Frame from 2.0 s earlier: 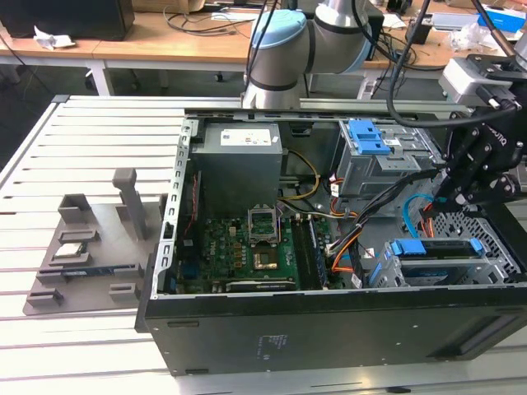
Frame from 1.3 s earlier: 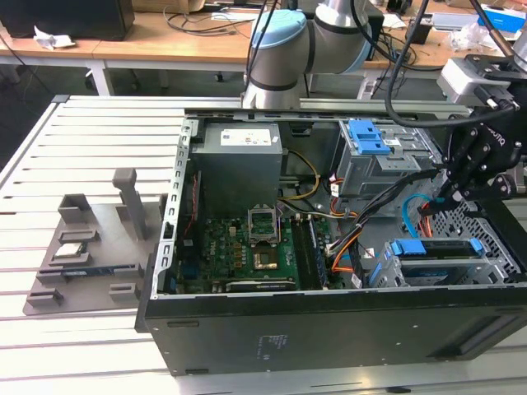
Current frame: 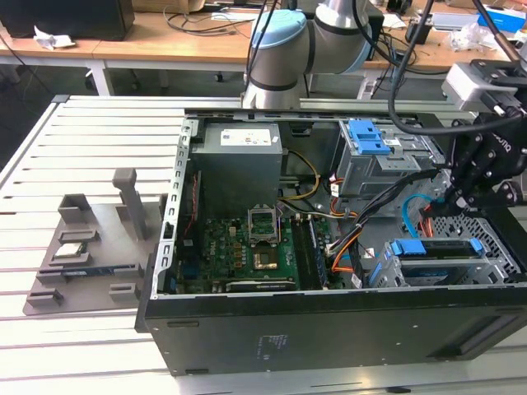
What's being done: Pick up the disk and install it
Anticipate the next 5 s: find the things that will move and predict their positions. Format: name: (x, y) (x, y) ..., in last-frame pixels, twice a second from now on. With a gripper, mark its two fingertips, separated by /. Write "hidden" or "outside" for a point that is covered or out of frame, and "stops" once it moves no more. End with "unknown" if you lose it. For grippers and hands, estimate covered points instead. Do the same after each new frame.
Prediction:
red-orange power cable: (427, 219) (429, 220) (430, 221) (431, 222) (432, 223) (433, 224) (434, 225) (435, 226) stops
black robot gripper: (430, 211)/(434, 215) (432, 214)/(436, 218) (435, 216)/(439, 220) (437, 219)/(441, 223) (440, 222)/(444, 226) (442, 224)/(447, 229) (444, 227)/(448, 231) (445, 229)/(449, 234) (446, 232)/(450, 237) (447, 234)/(452, 239) (448, 237)/(453, 241)

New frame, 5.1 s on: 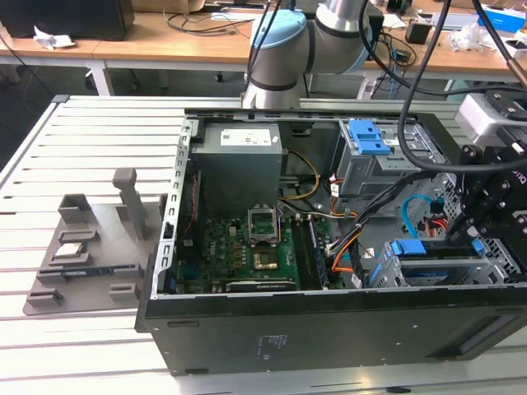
black robot gripper: (448, 237)/(453, 242) (448, 238)/(453, 243) (447, 239)/(452, 244) (447, 239)/(452, 244) (449, 234)/(456, 243) (455, 222)/(463, 233) (465, 207)/(473, 216) (466, 206)/(474, 214) (467, 205)/(475, 214) (467, 205)/(475, 214) (457, 204)/(465, 213)

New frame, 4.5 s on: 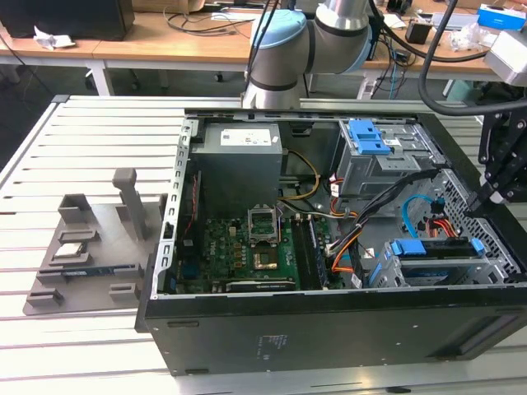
black robot gripper: (467, 205)/(475, 214) (457, 204)/(465, 213) (448, 202)/(455, 212) (438, 201)/(445, 211) (428, 200)/(436, 211) (425, 199)/(433, 210) (424, 199)/(430, 208) (426, 203)/(430, 209) (429, 217)/(433, 223) (431, 226)/(436, 231) (432, 231)/(437, 237)

